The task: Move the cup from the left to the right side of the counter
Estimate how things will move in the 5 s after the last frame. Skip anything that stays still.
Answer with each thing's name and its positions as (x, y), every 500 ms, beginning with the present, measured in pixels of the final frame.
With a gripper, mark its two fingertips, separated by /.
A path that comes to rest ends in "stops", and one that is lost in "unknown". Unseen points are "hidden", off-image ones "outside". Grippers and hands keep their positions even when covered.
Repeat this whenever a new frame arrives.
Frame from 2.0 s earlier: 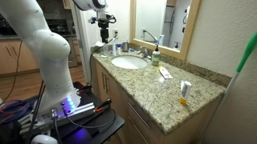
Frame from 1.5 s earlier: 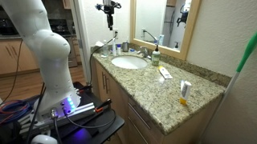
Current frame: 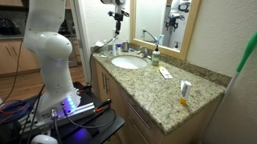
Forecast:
gripper: (118, 34)/(117, 32) (120, 35)/(119, 33) (122, 37)/(120, 36) (125, 39)/(123, 36) (125, 40)/(124, 38) (125, 45)/(123, 43) (125, 44)/(124, 41) (126, 44)/(124, 41) (126, 46)/(125, 42) (127, 47)/(125, 43) (126, 47)/(126, 44)

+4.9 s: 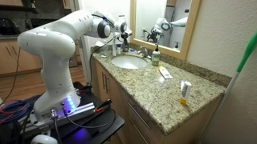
stainless steel cup: (125, 47) (125, 47) (126, 47) (127, 42) (129, 32) (132, 25) (133, 23) (135, 24) (145, 24) (150, 30) (153, 41)
gripper: (127, 47)/(125, 44) (126, 47)/(126, 45) (127, 46)/(127, 46) (128, 43)/(128, 42) (129, 30)/(129, 30) (132, 21)/(132, 21) (133, 21)/(133, 21) (133, 22)/(133, 21) (144, 21)/(144, 21) (149, 25)/(150, 25) (150, 35)/(150, 35)

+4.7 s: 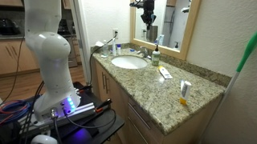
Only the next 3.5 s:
stainless steel cup: (152, 34) (154, 48) (154, 53) (157, 63) (163, 74) (168, 77) stops
gripper: (149, 29)/(149, 29) (150, 43)/(151, 43) (149, 48)/(150, 48) (151, 58)/(152, 58) (157, 70)/(158, 70) (163, 72)/(164, 72) (159, 69)/(165, 71) (160, 56)/(173, 59)

